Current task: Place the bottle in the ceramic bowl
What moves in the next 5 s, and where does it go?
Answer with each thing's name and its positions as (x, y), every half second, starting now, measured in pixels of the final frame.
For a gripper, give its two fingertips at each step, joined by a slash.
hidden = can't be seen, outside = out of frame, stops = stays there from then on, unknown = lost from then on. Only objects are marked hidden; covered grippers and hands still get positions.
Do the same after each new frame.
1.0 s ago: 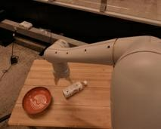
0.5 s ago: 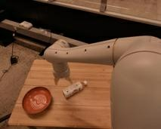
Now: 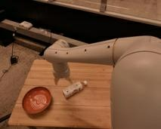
white patterned bottle: (74, 90) (74, 90) (74, 90) (74, 90) (74, 90) (74, 90) (74, 90) (74, 91) (75, 92) (76, 93) (77, 93)
robot's right gripper: (56, 85)/(72, 83) (56, 85)/(72, 83) (56, 85)/(72, 83) (58, 85)/(74, 83) (63, 86)/(77, 85) (65, 85)/(78, 84) (65, 86)/(78, 85) (65, 87)/(78, 86) (67, 90)/(80, 89) (72, 93)/(86, 92) (74, 92)/(87, 93)

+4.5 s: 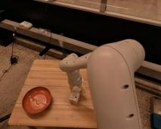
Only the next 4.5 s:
white patterned bottle: (76, 93) (77, 93) (78, 94) (77, 94) (71, 93) (64, 91) (58, 91) (51, 92) (44, 93) (41, 93)
robot's right gripper: (72, 93)/(86, 92) (74, 92)/(87, 93) (73, 91)/(86, 92) (73, 92)/(84, 93) (77, 91)/(79, 92) (69, 88)/(70, 88) (56, 89)/(57, 88) (49, 90)/(50, 90) (38, 94)/(47, 90) (32, 95)/(45, 89)

